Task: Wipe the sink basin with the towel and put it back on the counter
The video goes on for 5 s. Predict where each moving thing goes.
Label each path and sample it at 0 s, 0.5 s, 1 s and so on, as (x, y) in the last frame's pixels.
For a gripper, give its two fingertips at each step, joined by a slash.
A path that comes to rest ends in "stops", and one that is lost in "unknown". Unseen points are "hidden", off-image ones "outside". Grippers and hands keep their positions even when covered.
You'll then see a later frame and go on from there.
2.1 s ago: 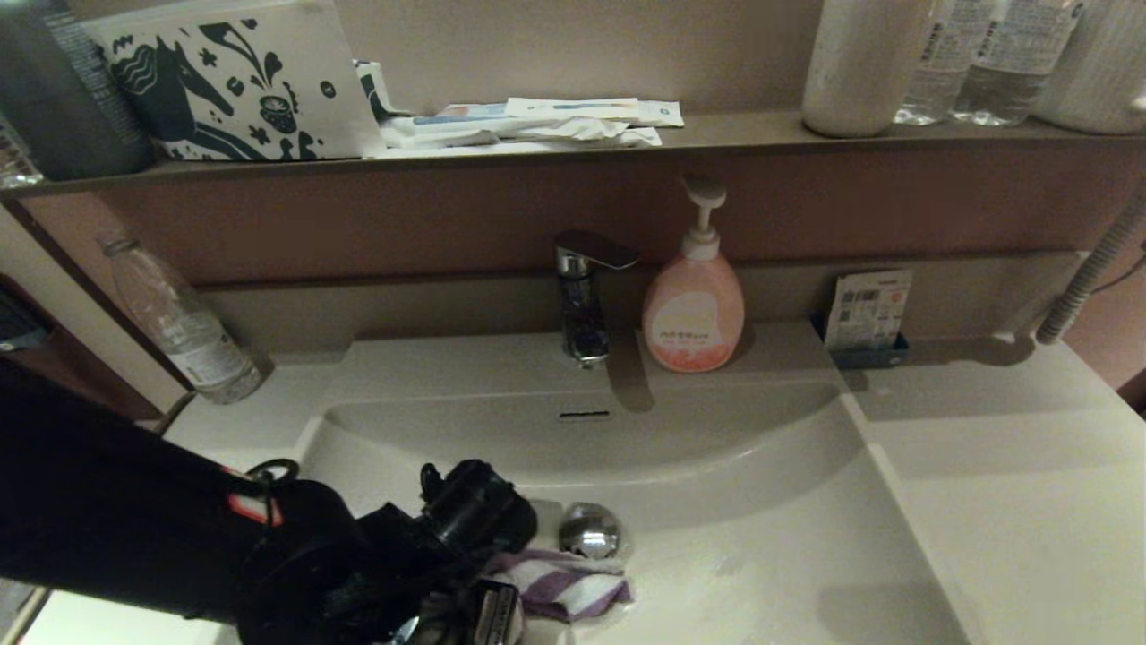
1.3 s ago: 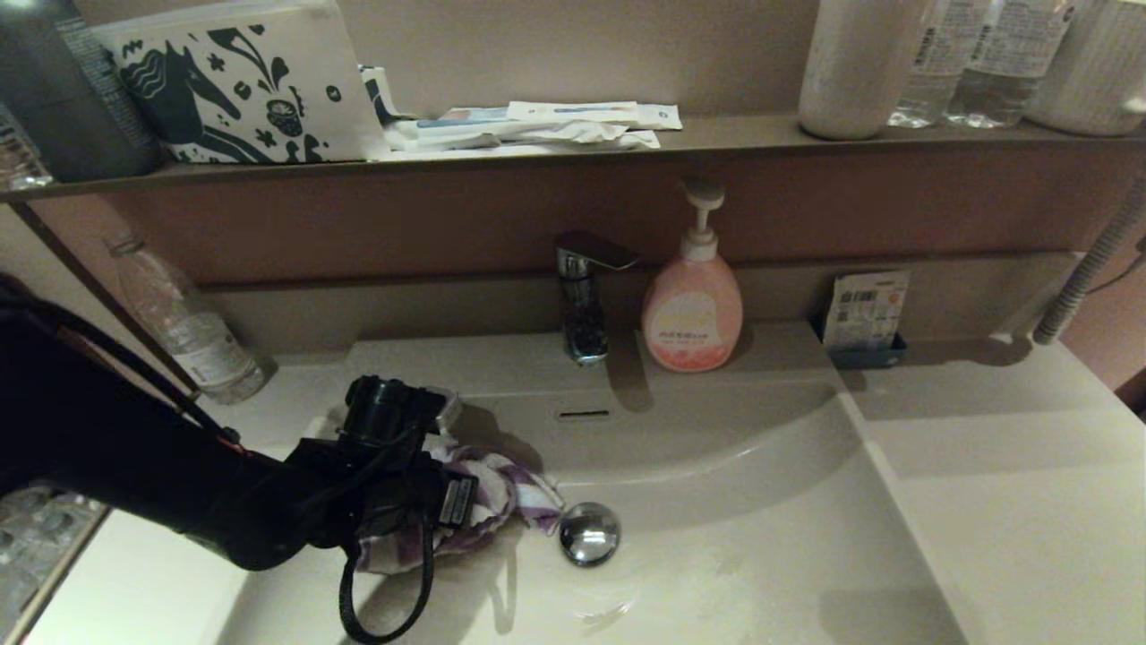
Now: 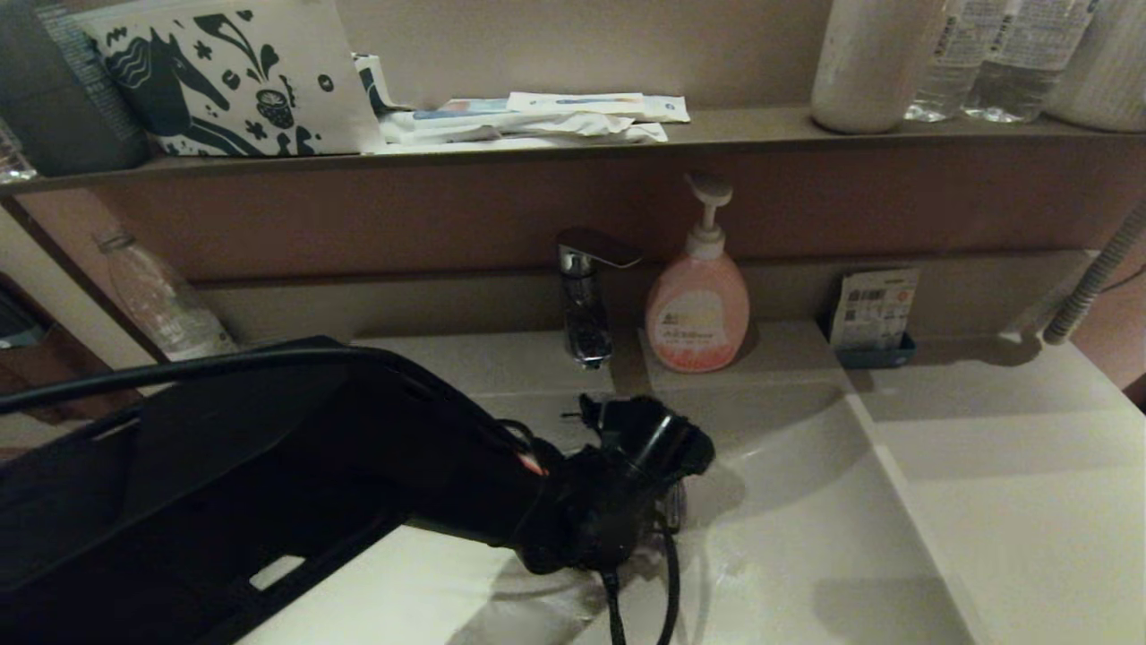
purple and white striped towel: (641, 514) (695, 585) hidden hidden hidden (339, 374) (353, 366) (408, 372) (442, 380) (458, 385) (488, 384)
robot's left gripper: (641, 503)/(648, 504) (681, 543)/(689, 544) (648, 611)/(657, 613) (565, 611)/(574, 613) (393, 447)/(402, 447) (322, 346)/(330, 346) (337, 336)/(344, 336) (411, 350)/(417, 349) (456, 378)/(462, 377) (479, 393)/(485, 393) (504, 382)/(510, 382)

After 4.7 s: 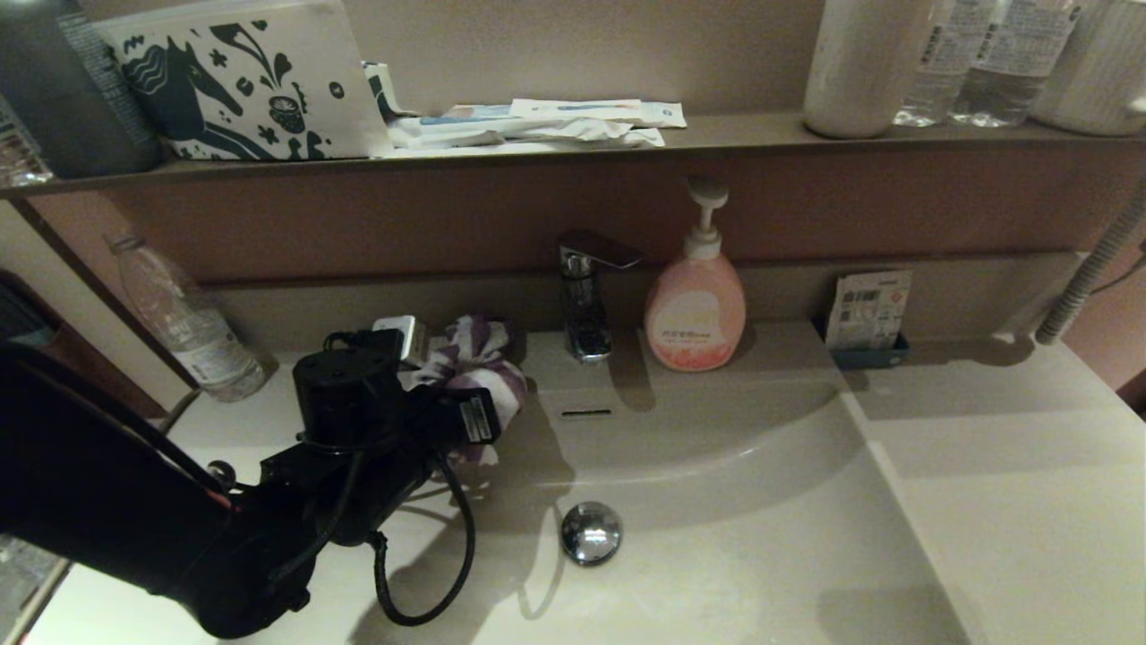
purple and white striped towel: (466, 387) (508, 382) (552, 383) (541, 383) (486, 384) (434, 385) (438, 384) (442, 382) (466, 383) (519, 385) (543, 386)
robot's left gripper: (486, 390)/(492, 390) (529, 377)/(535, 377) (571, 379)/(578, 379) (555, 384)/(562, 384) (475, 382)/(480, 382) (415, 376)/(421, 375) (369, 375)/(375, 374) (410, 377)/(416, 377) (474, 383)/(480, 383) (543, 379)/(549, 379) (574, 386)/(580, 386)

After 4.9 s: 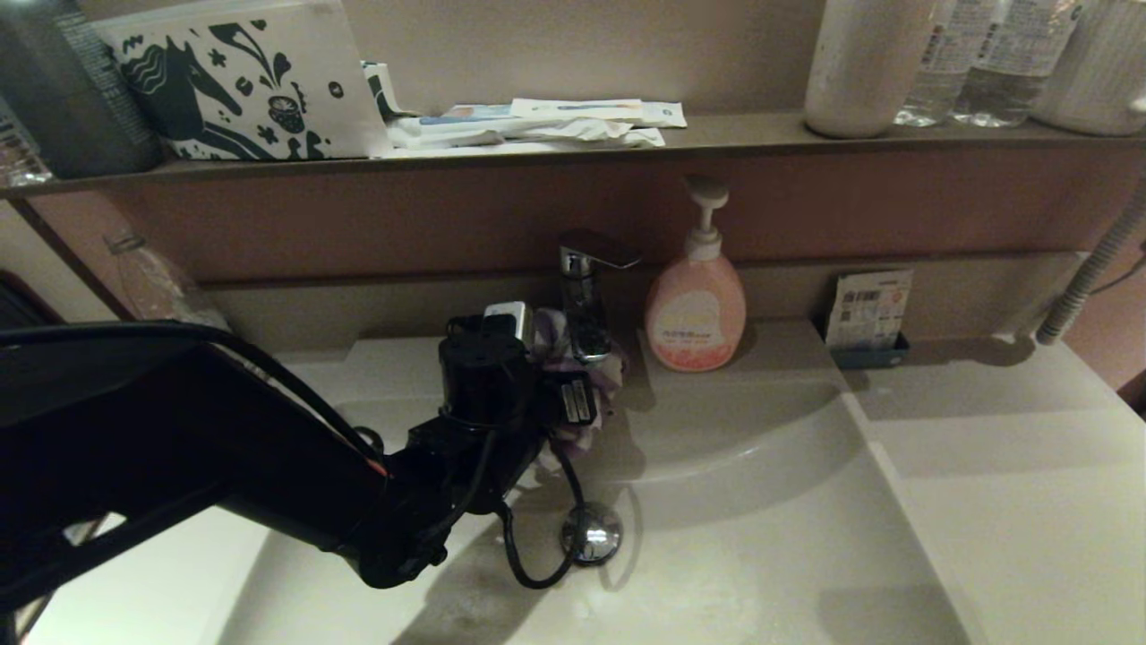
purple and white striped towel: (559, 387) (499, 384) (440, 382) (397, 378) (452, 380) (475, 379) (492, 379) (502, 377) (392, 378) (347, 378) (218, 392)
robot's left gripper: (573, 384)/(579, 384) (540, 395)/(545, 395) (434, 375)/(440, 375) (385, 371)/(390, 370) (457, 371)/(463, 371) (533, 364)/(539, 364) (562, 358)/(568, 358) (499, 358)/(505, 358) (386, 358)/(392, 357) (333, 352)/(339, 351) (215, 365)/(224, 364)

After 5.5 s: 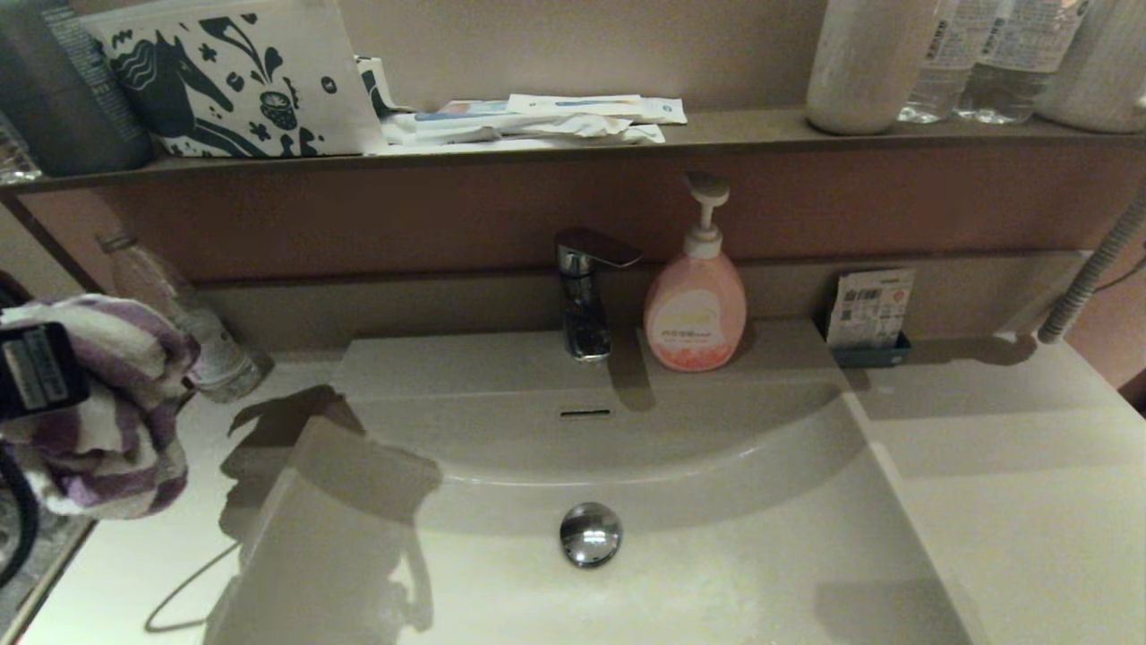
purple and white striped towel: (93, 407) (26, 478) (51, 550) (108, 580) (143, 592) (152, 598) (158, 597) (165, 592) (160, 587) stops
robot's left gripper: (49, 350)/(63, 348) outside outside (39, 566)/(53, 561) (84, 592)/(97, 588) (97, 603)/(109, 598) (110, 603)/(122, 599) (126, 597)/(137, 593) (77, 604)/(169, 569) (54, 568)/(185, 524) (11, 521)/(168, 487)

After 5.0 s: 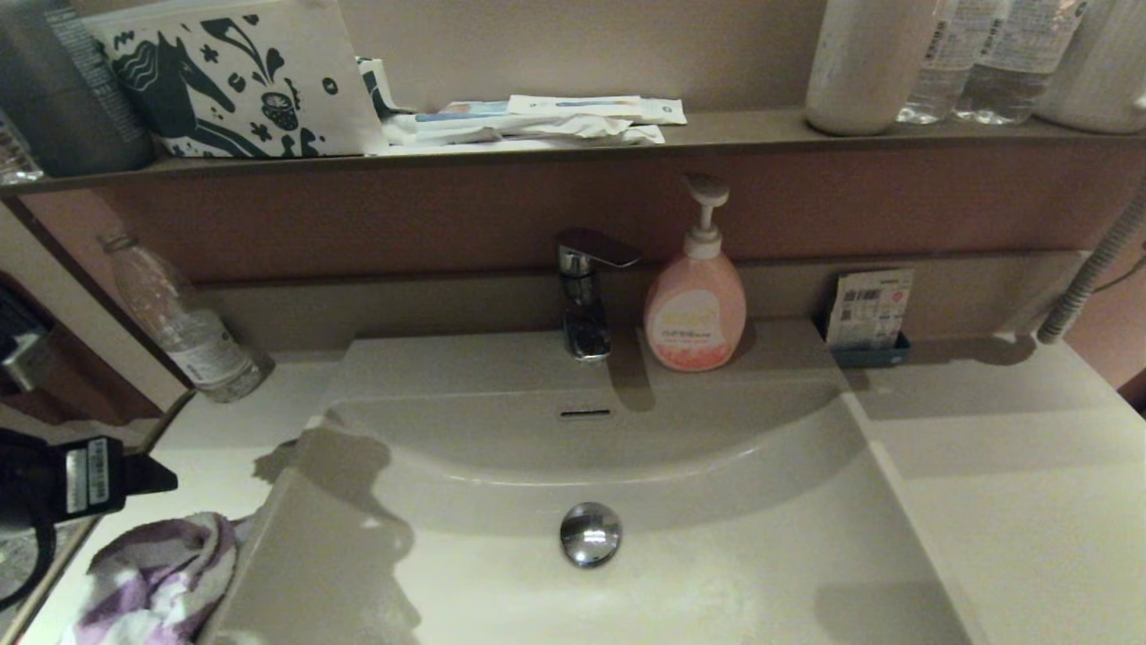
robot's left gripper: (11, 521)/(168, 487) (91, 475)/(186, 457) (224, 421)/(226, 421) (251, 366)/(253, 365) (59, 391)/(61, 390) outside outside outside outside stops

